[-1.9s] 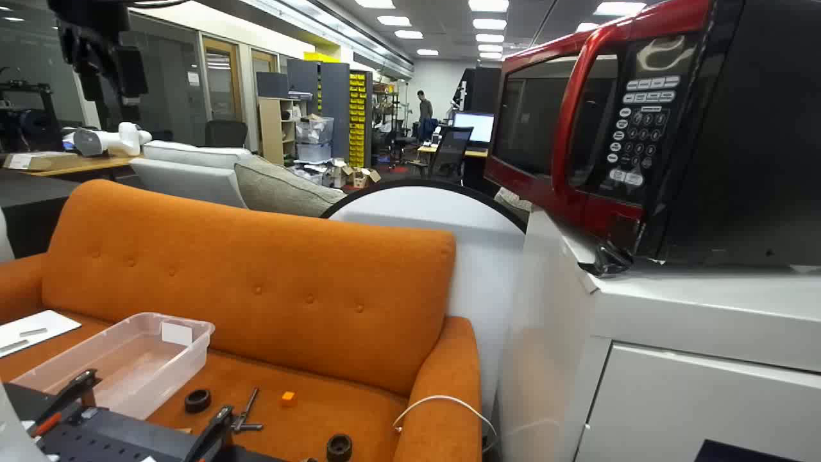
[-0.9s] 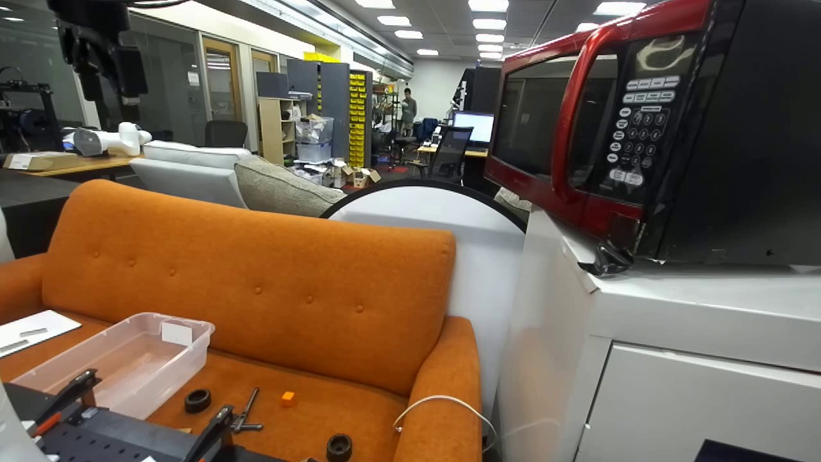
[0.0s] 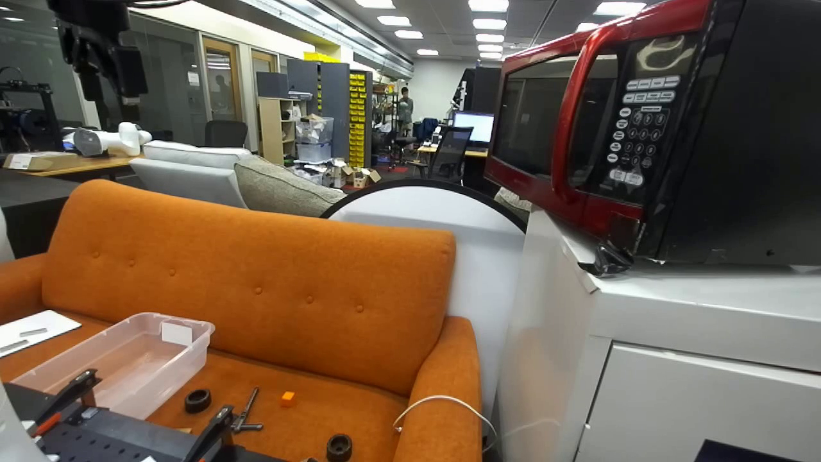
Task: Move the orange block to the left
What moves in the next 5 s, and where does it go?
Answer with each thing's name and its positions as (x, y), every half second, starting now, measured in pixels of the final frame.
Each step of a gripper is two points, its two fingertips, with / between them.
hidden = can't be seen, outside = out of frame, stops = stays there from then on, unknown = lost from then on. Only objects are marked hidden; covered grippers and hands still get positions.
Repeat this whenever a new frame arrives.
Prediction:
black robot gripper: (94, 99)/(131, 119) (94, 99)/(131, 119) (97, 105)/(134, 126) (107, 138)/(139, 158) (131, 224)/(159, 242) (133, 223)/(161, 240) (152, 248)/(182, 262) (175, 277)/(207, 288) (185, 288)/(216, 299) (200, 303)/(229, 313) (217, 319)/(243, 329)

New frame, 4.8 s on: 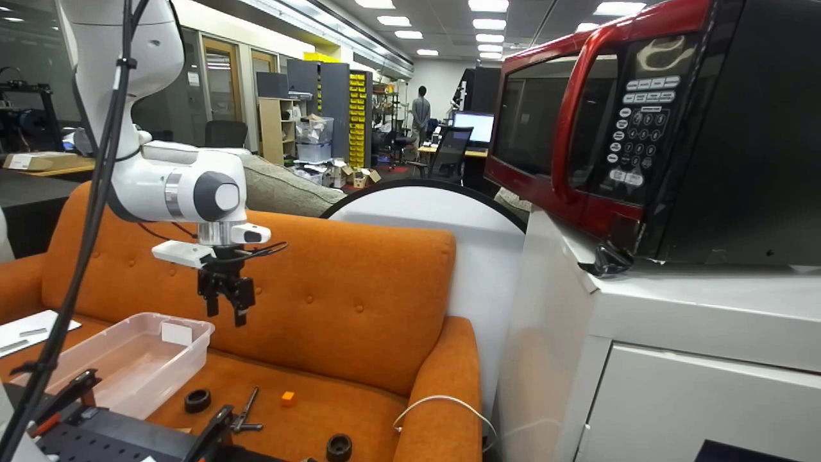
black robot gripper: (213, 314)/(240, 325) (223, 325)/(249, 336) (231, 335)/(257, 346) (233, 339)/(257, 351) (240, 351)/(267, 360) (255, 374)/(284, 378) (258, 377)/(287, 380) (263, 383)/(292, 385) (270, 392)/(299, 393) (277, 397)/(303, 397) (285, 398)/(299, 402)

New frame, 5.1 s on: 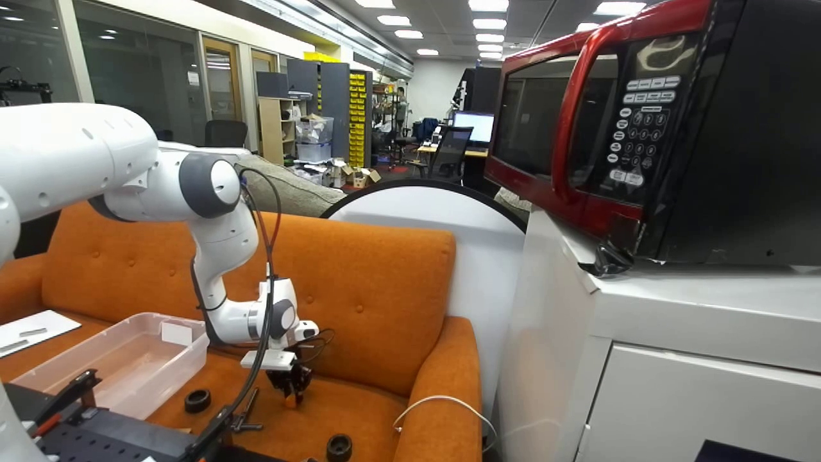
orange block: (291, 400) (291, 400) (287, 398) (282, 397) (281, 397) (274, 395) (271, 396) (268, 398) (258, 404) (264, 401) (267, 403)
black robot gripper: (286, 398)/(298, 403) (286, 398)/(296, 404) (284, 396)/(291, 402) (282, 394)/(285, 400) (281, 394)/(283, 400) (275, 391)/(276, 399) (272, 392)/(272, 399) (268, 395)/(268, 402) (258, 400)/(258, 408) (262, 397)/(266, 404) (264, 399)/(269, 407)

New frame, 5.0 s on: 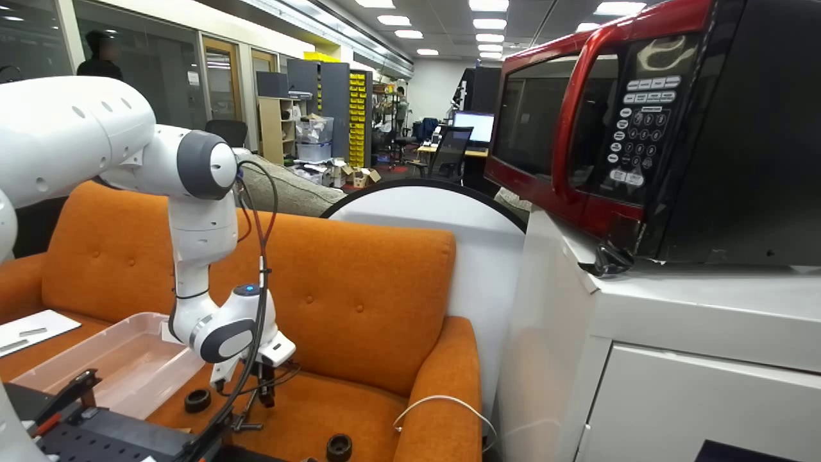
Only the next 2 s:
black robot gripper: (264, 399)/(269, 407) (260, 402)/(264, 412) (258, 400)/(262, 416) (258, 388)/(262, 407) (257, 381)/(260, 399)

